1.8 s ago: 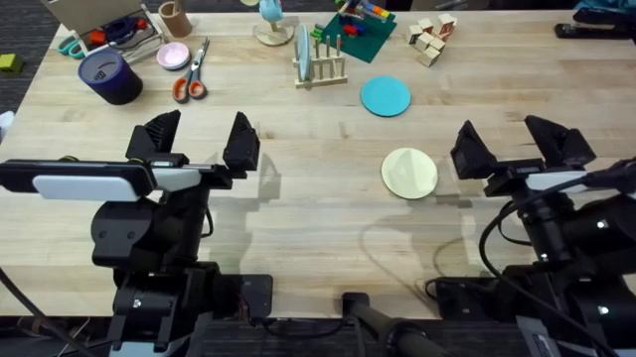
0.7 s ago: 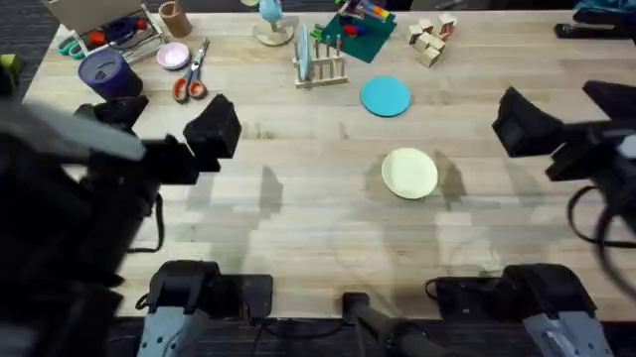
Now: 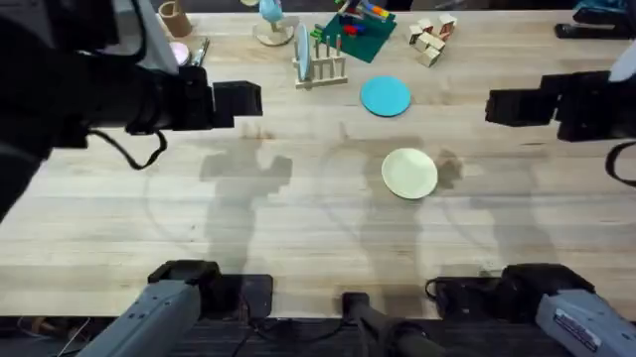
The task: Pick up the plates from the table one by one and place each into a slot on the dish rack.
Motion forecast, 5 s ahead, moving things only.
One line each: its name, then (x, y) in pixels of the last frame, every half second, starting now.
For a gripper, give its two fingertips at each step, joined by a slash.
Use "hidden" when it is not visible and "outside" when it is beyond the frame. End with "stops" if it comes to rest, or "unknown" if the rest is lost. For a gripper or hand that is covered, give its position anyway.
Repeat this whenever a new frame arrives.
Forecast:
robot's left gripper: (190, 107)/(246, 103) (242, 110)/(242, 110) (306, 89)/(306, 89) (377, 134)/(378, 134) (406, 150)/(406, 150) (401, 160)/(401, 160) (398, 168)/(398, 168) stops
robot's right gripper: (496, 105)/(560, 102) (495, 106)/(559, 104) (495, 107)/(559, 105) (495, 107)/(558, 105) (495, 107)/(559, 105) (495, 107)/(559, 105) (495, 107)/(559, 105) (495, 107)/(559, 105) (492, 116)/(544, 125) (458, 137)/(484, 153) (428, 151)/(447, 165)

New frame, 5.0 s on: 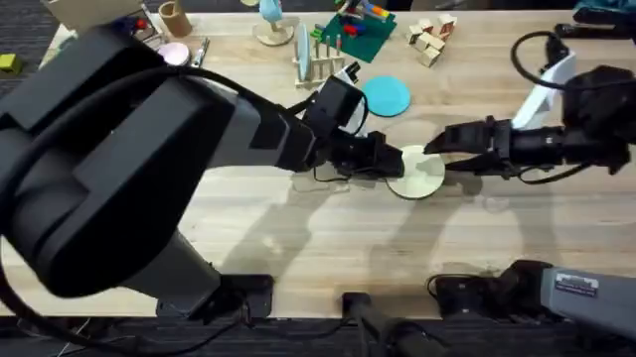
cream plate: (415, 172) (414, 171) (413, 171) (427, 145) (436, 102) (417, 65) (386, 33) (355, 5) (338, 6) (329, 8) (321, 13)
robot's left gripper: (400, 171)/(400, 171) (400, 171)/(400, 171) (399, 170)/(399, 170) (387, 157)/(387, 157) (325, 151)/(325, 151) (268, 127)/(268, 127) (222, 107)/(284, 129) stops
robot's right gripper: (428, 151)/(447, 165) (416, 161)/(428, 169) (425, 166)/(425, 166) (433, 154)/(433, 154) (457, 84)/(457, 84) (428, 54)/(429, 54) (398, 18)/(398, 18) outside outside outside outside

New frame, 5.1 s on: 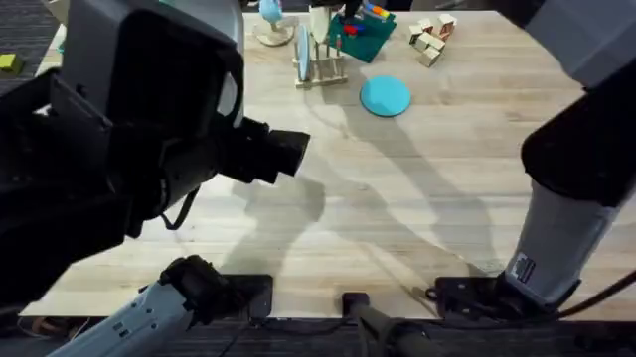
cream plate: (320, 14) (319, 28) (317, 40) (317, 51) stops
robot's left gripper: (221, 107)/(284, 129) (221, 107)/(284, 129) (221, 107)/(284, 129) (221, 107)/(284, 129) (221, 107)/(284, 129) (221, 107)/(284, 129) (221, 107)/(284, 129) (223, 108)/(285, 129) (227, 110)/(288, 131) (237, 107)/(298, 125) (309, 93)/(314, 94)
robot's right gripper: outside (327, 11)/(327, 11) (324, 26)/(324, 26) (323, 29)/(323, 29) (320, 30)/(327, 29) (322, 27)/(335, 25) (343, 0)/outside (405, 37)/(472, 17) (428, 69)/(492, 55) (464, 93)/(523, 90) (456, 100)/(510, 90)

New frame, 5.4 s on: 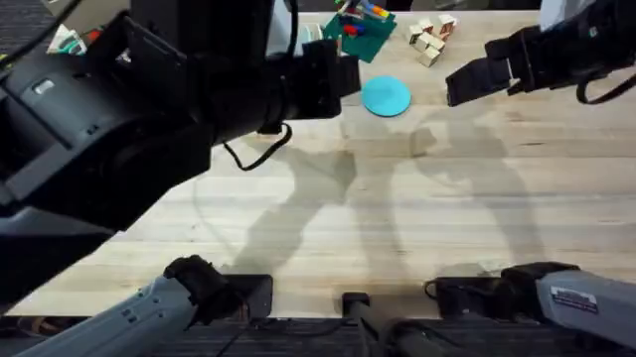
robot's left gripper: (346, 73)/(346, 73) (385, 56)/(385, 56) (385, 56)/(385, 56) (389, 81)/(389, 81) (384, 86)/(384, 86) (381, 92)/(381, 92) (376, 97)/(376, 97) stops
robot's right gripper: (456, 100)/(510, 90) (455, 100)/(509, 90) (455, 100)/(509, 90) (455, 100)/(509, 90) (455, 100)/(509, 90) (455, 100)/(509, 90) (455, 100)/(509, 90) (455, 100)/(509, 90) (455, 101)/(509, 91) (452, 89)/(503, 83) (437, 72)/(472, 75)

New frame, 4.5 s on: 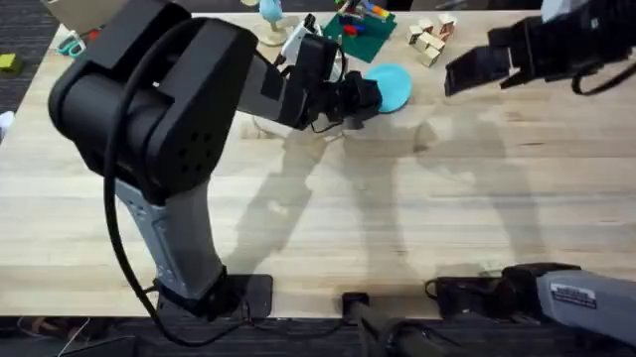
turquoise plate: (387, 88) (387, 88) (387, 88) (387, 87) (386, 86) (394, 86) (407, 78) (410, 58) (412, 38) (391, 17) (365, 7)
robot's left gripper: (377, 99)/(378, 99) (377, 99)/(377, 99) (377, 99)/(377, 99) (377, 100)/(377, 100) (377, 98)/(377, 98) (376, 101)/(376, 101) (364, 84)/(364, 84) (318, 81)/(318, 81) (249, 87)/(274, 93) (212, 78)/(283, 98) (211, 77)/(282, 98)
robot's right gripper: (452, 89)/(503, 83) (437, 72)/(472, 75) (402, 73)/(426, 78) (380, 74)/(400, 78) (392, 77)/(392, 78) (397, 84)/(397, 84) (425, 64)/(426, 64) (441, 55)/(441, 55) (423, 21)/(423, 21) outside outside

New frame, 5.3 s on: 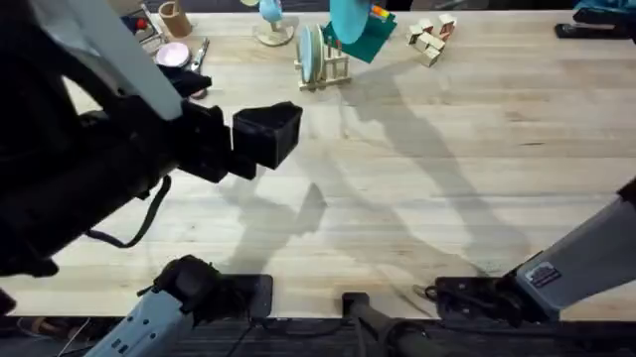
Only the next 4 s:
turquoise plate: (351, 9) (350, 4) (344, 2) (340, 12) (336, 28) (334, 37) (333, 45) (332, 50) (331, 53)
robot's right gripper: outside outside outside outside (342, 10)/(342, 10) (339, 26)/(339, 26) (337, 26)/(340, 26) (332, 27)/(344, 26) (343, 14)/(370, 10)

